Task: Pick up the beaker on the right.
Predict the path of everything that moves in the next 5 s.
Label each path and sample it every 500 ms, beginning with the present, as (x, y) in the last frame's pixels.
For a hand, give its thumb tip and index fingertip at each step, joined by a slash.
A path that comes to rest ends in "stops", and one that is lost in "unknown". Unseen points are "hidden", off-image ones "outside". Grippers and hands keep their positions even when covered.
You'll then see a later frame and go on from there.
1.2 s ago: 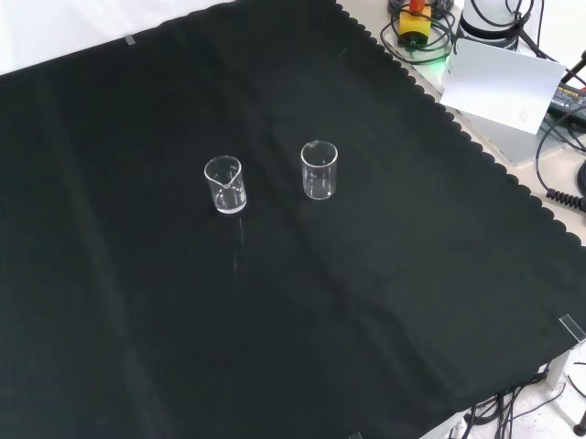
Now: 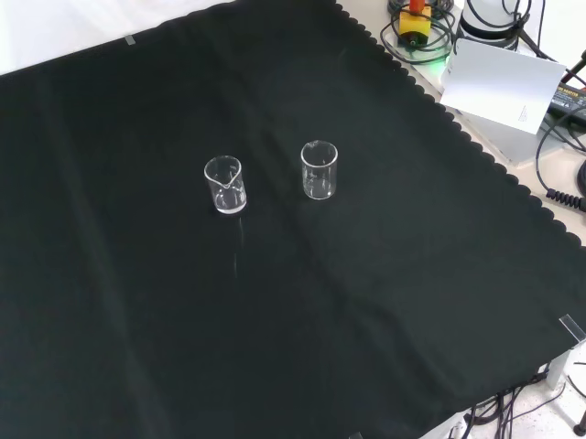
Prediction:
white and black robot hand: outside outside (257, 33)/(200, 17) (246, 73)/(181, 60) (238, 108)/(170, 97) (239, 131)/(173, 124) (243, 144)/(178, 143) (244, 156)/(181, 161) (245, 164)/(182, 170) (249, 171)/(186, 178) (250, 177)/(186, 184)

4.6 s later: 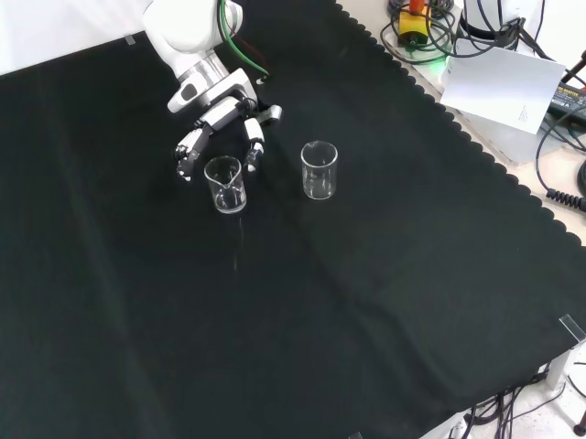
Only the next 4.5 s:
clear glass beaker: (226, 185) (226, 185) (226, 185) (226, 185) (227, 186) (223, 185) (227, 187) (227, 156) (226, 125) (226, 106)
white and black robot hand: (250, 172)/(187, 179) (250, 178)/(186, 186) (251, 184)/(190, 192) (252, 187)/(191, 197) (250, 192)/(192, 201) (245, 192)/(190, 203) (252, 195)/(206, 201) (253, 166)/(205, 170) (254, 137)/(204, 138) (255, 120)/(203, 119)

